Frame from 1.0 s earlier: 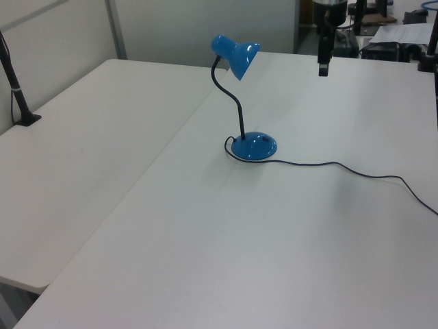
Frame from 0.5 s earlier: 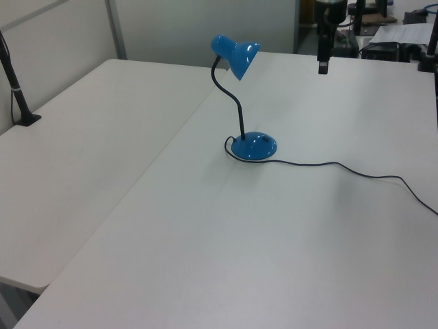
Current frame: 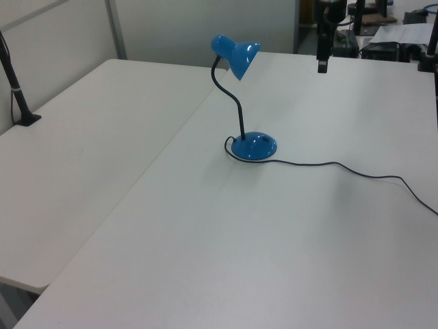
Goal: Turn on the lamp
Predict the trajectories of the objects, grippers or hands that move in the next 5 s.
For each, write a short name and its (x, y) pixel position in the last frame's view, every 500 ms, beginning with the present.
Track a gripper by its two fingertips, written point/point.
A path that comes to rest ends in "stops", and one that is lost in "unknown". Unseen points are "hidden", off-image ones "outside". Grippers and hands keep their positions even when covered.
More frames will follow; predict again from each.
gripper: (328, 56)/(323, 72) (326, 63)/(323, 73) (324, 70)/(324, 70) (323, 75)/(323, 75) (299, 94)/(299, 94) (274, 117)/(274, 117) (265, 129)/(265, 129) (264, 135)/(264, 135) (262, 136)/(262, 136) (258, 137)/(258, 137) (257, 137)/(257, 137)

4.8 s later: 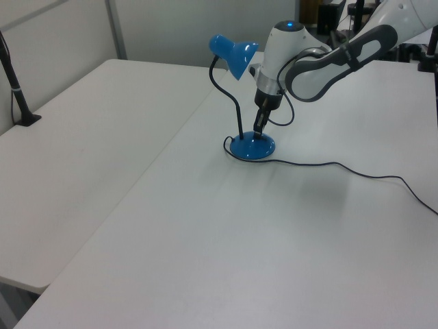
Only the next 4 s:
gripper: (257, 137)/(257, 137) (257, 134)/(257, 135) (262, 135)/(262, 135) (262, 136)/(262, 136) (261, 137)/(261, 137) (261, 137)/(261, 138) (270, 125)/(270, 125) (289, 110)/(289, 111) (320, 69)/(320, 70)

